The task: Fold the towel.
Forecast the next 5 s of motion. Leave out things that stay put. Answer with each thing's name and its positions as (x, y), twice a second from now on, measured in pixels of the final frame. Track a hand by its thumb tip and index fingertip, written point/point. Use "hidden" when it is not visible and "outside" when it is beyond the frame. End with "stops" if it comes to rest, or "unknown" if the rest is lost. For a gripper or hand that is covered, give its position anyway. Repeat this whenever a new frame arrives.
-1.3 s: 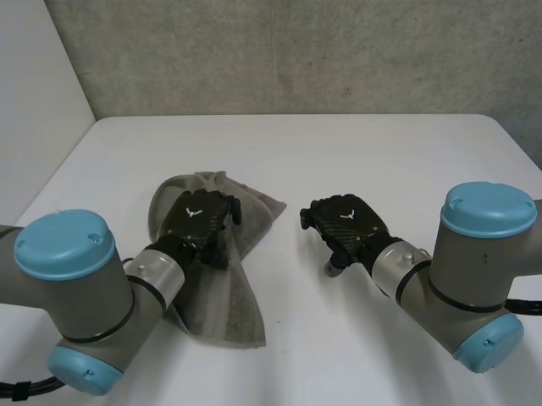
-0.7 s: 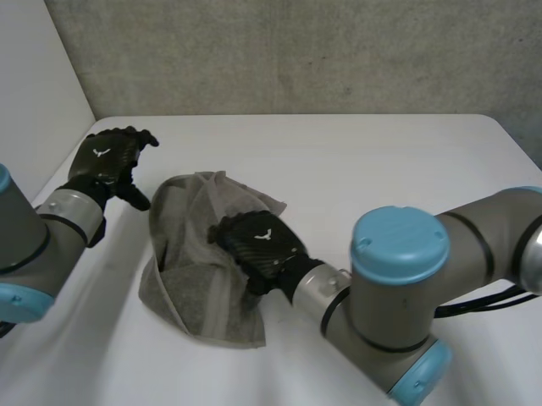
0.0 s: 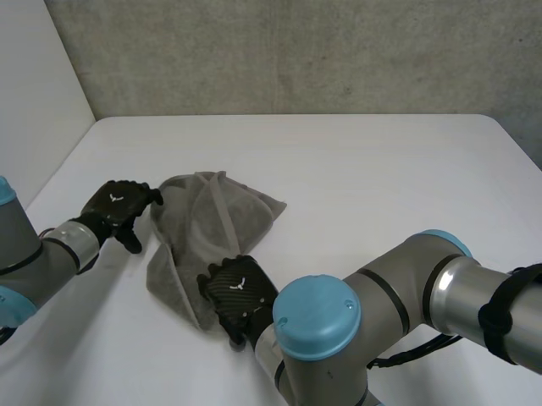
gray towel: (211, 253) (246, 249) (281, 245) (310, 242) (317, 243) (320, 244) (322, 236) (315, 128) (311, 171) (282, 98) (273, 172)
left robot hand: (137, 250)/(161, 202) (157, 248)/(179, 207) (177, 246)/(197, 211) (194, 246)/(212, 217) (199, 253)/(220, 226) (207, 255)/(227, 229) (209, 244)/(228, 220) (163, 112)/(179, 83) (130, 104)/(147, 75) outside (147, 212)/(158, 193)
right robot hand: (236, 345)/(203, 292) (307, 328)/(276, 283) (378, 311)/(350, 274) (437, 294)/(411, 264) (448, 277)/(423, 248) (452, 273)/(426, 244) (452, 248)/(426, 221) (472, 77)/(456, 51) (470, 88)/(443, 60) outside (390, 222)/(366, 204)

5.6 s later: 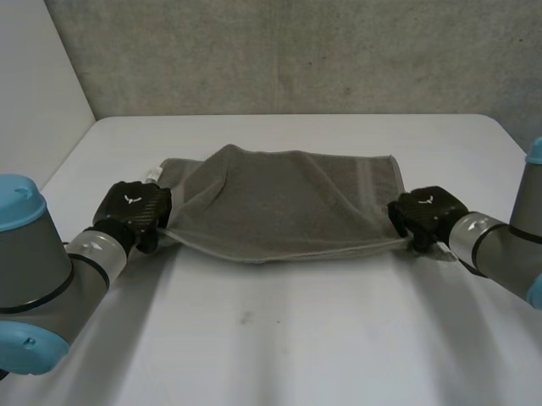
gray towel: (284, 206) (290, 212) (295, 212) (298, 217) (297, 240) (298, 229) (298, 228) (298, 229) (297, 229) (331, 231) (356, 236)
left robot hand: (152, 248)/(163, 226) (161, 262)/(173, 234) (149, 266)/(162, 243) (107, 266)/(123, 239) (117, 231)/(131, 209) (155, 197)/(165, 175) (165, 196)/(179, 147) (161, 221)/(177, 152) (155, 250)/(171, 174) (154, 261)/(171, 184) (152, 260)/(167, 181)
right robot hand: (419, 249)/(401, 234) (449, 251)/(432, 232) (467, 240)/(450, 220) (497, 252)/(470, 227) (488, 238)/(456, 213) (444, 198)/(423, 177) (432, 189)/(409, 148) (445, 217)/(416, 163) (459, 248)/(432, 203) (493, 235)/(481, 207) (433, 180)/(414, 146)

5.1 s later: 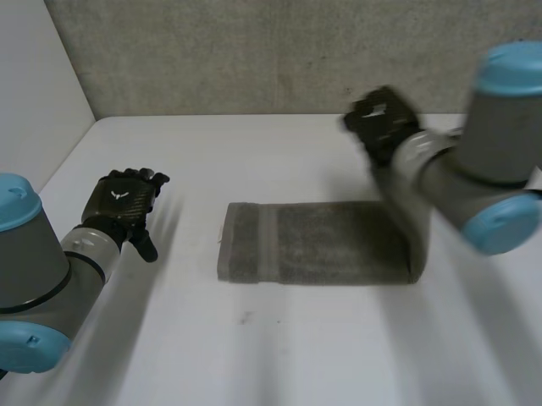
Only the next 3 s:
gray towel: (343, 236) (307, 241) (307, 241) (306, 241) (302, 241) (291, 242) (258, 242)
left robot hand: (152, 259)/(167, 179) (148, 259)/(163, 179) (201, 255)/(224, 170) (257, 256)/(286, 179) (233, 254)/(246, 184) (211, 272)/(223, 195) (161, 263)/(165, 185)
right robot hand: (379, 164)/(351, 130) (243, 262)/(215, 222) (393, 282)/(353, 217) (394, 290)/(359, 226) (390, 281)/(361, 237) (366, 261)/(337, 225) (217, 288)/(188, 264)

